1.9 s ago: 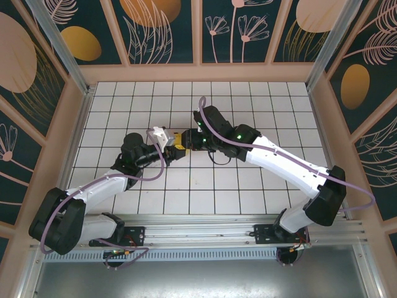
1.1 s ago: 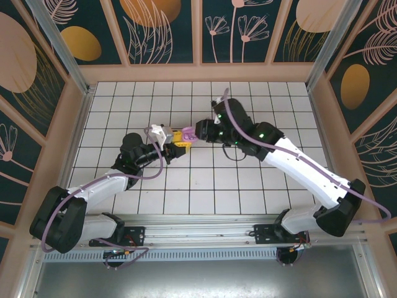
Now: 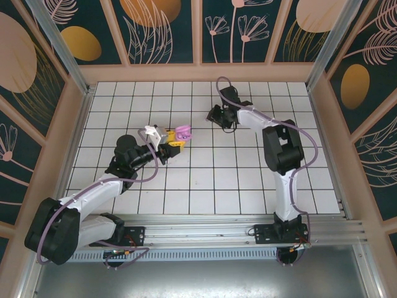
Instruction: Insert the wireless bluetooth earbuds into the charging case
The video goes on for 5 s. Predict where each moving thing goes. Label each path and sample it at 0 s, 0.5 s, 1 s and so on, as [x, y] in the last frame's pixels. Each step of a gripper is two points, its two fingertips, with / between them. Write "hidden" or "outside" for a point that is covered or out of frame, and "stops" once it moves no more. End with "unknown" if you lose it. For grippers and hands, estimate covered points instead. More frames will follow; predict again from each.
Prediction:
robot's right gripper: [210, 119]/[216, 122] [206, 115]/[212, 118] [205, 118]/[211, 121] [205, 117]/[210, 119] [206, 118]/[209, 119] [211, 123]/[213, 124] [211, 134]/[214, 134] [194, 140]/[197, 140] [189, 135]/[192, 134] [185, 128]/[188, 128] [189, 130]/[192, 129]

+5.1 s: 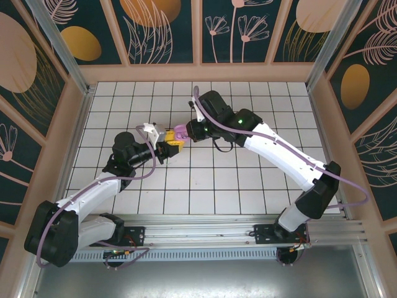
robot's right gripper: [190, 130]/[193, 129] [191, 132]/[194, 131] [189, 135]/[192, 134] [187, 136]/[193, 133] [186, 136]/[193, 133] [187, 132]/[194, 129] [205, 123]/[214, 121] [195, 119]/[202, 119] [184, 134]/[190, 133] [194, 133]/[201, 135] [184, 134]/[187, 136]

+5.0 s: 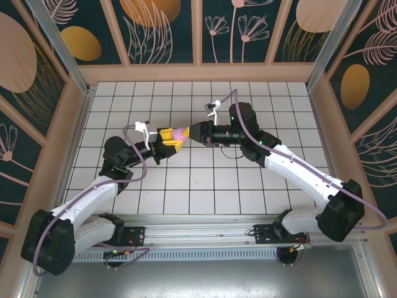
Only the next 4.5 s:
purple charging case: [181, 134] [186, 129] [211, 125] [219, 127] [222, 125] stops
robot's left gripper: [180, 134]/[182, 141] [173, 131]/[181, 143] [157, 128]/[172, 139] [158, 131]/[173, 141] [159, 131]/[174, 141] [135, 125]/[157, 130] [103, 143]/[126, 138] [102, 143]/[125, 138] [105, 136]/[127, 132] [105, 135]/[127, 132]
robot's right gripper: [184, 134]/[187, 136] [191, 128]/[193, 129] [214, 126]/[217, 129] [224, 123]/[226, 125] [224, 122]/[230, 126] [236, 109]/[254, 115] [260, 138]/[280, 143] [270, 133]/[291, 138] stops

